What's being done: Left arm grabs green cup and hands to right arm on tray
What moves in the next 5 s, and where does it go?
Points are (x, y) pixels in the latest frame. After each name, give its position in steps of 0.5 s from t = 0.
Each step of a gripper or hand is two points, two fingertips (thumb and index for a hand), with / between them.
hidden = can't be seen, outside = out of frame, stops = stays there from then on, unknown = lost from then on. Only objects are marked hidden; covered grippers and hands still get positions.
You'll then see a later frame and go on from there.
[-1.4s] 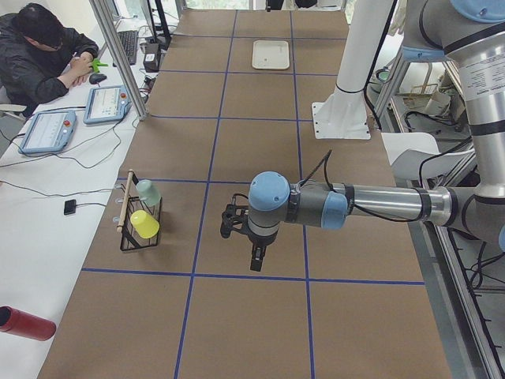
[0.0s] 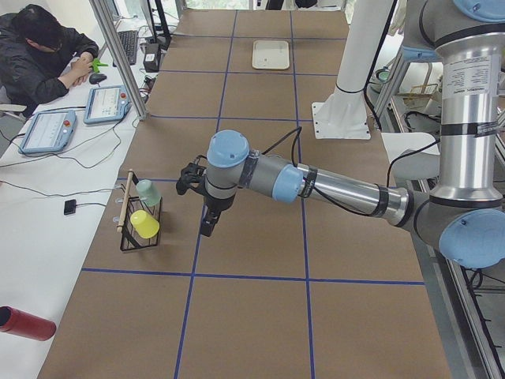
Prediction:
robot's left gripper: (210, 234)/(222, 209) (165, 212)/(181, 190) (134, 185)/(151, 165) (131, 172)/(148, 155) (132, 185)/(148, 169) (138, 190)/(152, 174) (140, 193)/(154, 177) (142, 194)/(155, 178) (138, 196)/(152, 180) stops
robot's right gripper: (259, 5)/outside (251, 2)/outside (248, 1)/outside stops

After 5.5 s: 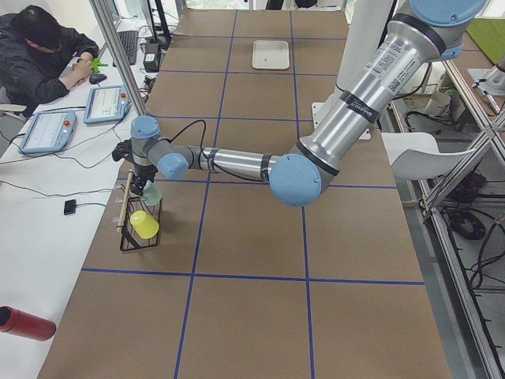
pale green cup: (150, 193) (147, 188) (145, 184) (146, 175) (156, 152) (166, 129) (181, 106) (200, 85) hidden hidden hidden
robot's left gripper: (140, 195)/(151, 182) (141, 193)/(151, 182) (139, 184)/(149, 173) (132, 181)/(142, 168) (135, 163)/(144, 149) (156, 134)/(160, 120) (176, 110)/(177, 95) (198, 91)/(198, 75) (221, 71)/(220, 55) (236, 54)/(234, 37) (246, 43)/(244, 26)
robot's right gripper: (246, 1)/outside (246, 1)/outside (246, 1)/outside (246, 1)/outside (246, 1)/outside outside outside (230, 2)/(231, 5) (234, 5)/(234, 13) (244, 1)/(242, 15) outside/(253, 18)

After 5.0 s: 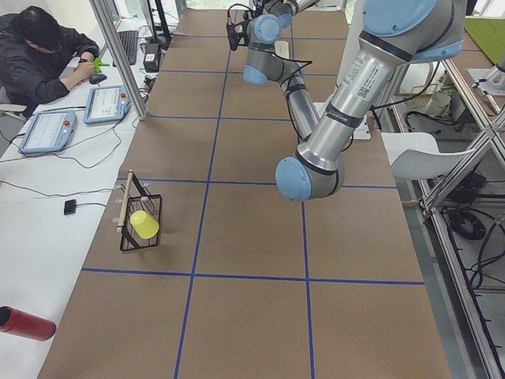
robot's left gripper: (247, 43)/(245, 25) (253, 38)/(250, 21) (257, 39)/(254, 22) (266, 38)/(264, 21) (272, 37)/(269, 20) (272, 38)/(269, 21) (271, 39)/(268, 22) (272, 38)/(269, 22) (272, 39)/(269, 20) (269, 43)/(269, 18) (266, 47)/(266, 22)
robot's right gripper: outside/(254, 18) (271, 1)/(267, 23) (274, 2)/(271, 24) (272, 2)/(269, 24) (269, 2)/(267, 24) (268, 3)/(265, 25) (266, 5)/(264, 25) (266, 6)/(264, 24) (265, 9)/(264, 20) (265, 14)/(265, 14) (261, 14)/(261, 14)

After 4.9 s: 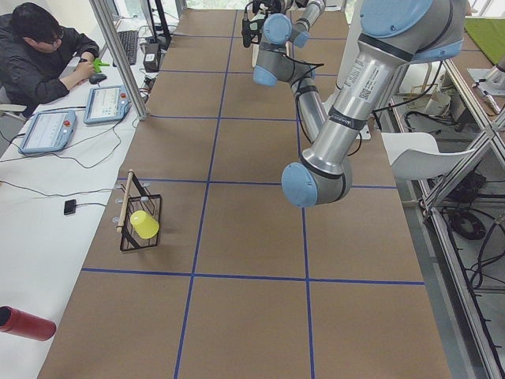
pale green cup: (257, 23) (244, 23) (231, 22) (221, 21) (219, 15) (220, 12) (222, 14) (230, 20) (242, 30) (255, 39) (267, 48)
hand on the left: (88, 64)/(95, 67) (81, 58)/(88, 60) (75, 51)/(81, 53) (66, 44)/(71, 45) (47, 35)/(51, 33) (34, 29)/(38, 25) (31, 30)/(35, 22) (25, 31)/(24, 20) (21, 33)/(16, 20) stops
robot's left gripper: (267, 46)/(266, 21) (262, 50)/(261, 25) (247, 69)/(250, 44) (230, 94)/(234, 72) (217, 137)/(224, 117) (212, 203)/(224, 183) (228, 269)/(237, 243) (257, 299)/(258, 268) (264, 302)/(264, 271) stops
robot's right gripper: (263, 13)/(263, 14) (249, 17)/(249, 17) (230, 18)/(230, 18) (221, 11)/(221, 11) (219, 1)/(219, 2) (221, 5)/(221, 5) (224, 9)/(224, 9) (230, 14)/(230, 14) (247, 27)/(247, 27) (261, 37)/(261, 36) (269, 45)/(269, 45)

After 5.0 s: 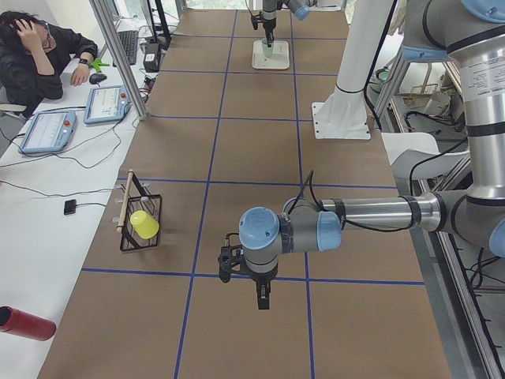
robot's left gripper: (264, 302)/(264, 272) (264, 302)/(264, 271) (264, 303)/(264, 272) (264, 303)/(264, 272) (263, 302)/(264, 272) (264, 303)/(264, 272) (262, 302)/(263, 271) (255, 291)/(255, 261) (249, 285)/(251, 255) stops
robot's right gripper: (270, 46)/(270, 46) (271, 49)/(269, 45) (265, 41)/(261, 33) (255, 28)/(251, 20) (256, 15)/(252, 8) (262, 8)/(259, 1) (265, 8)/(262, 1) (265, 9)/(263, 2) stops

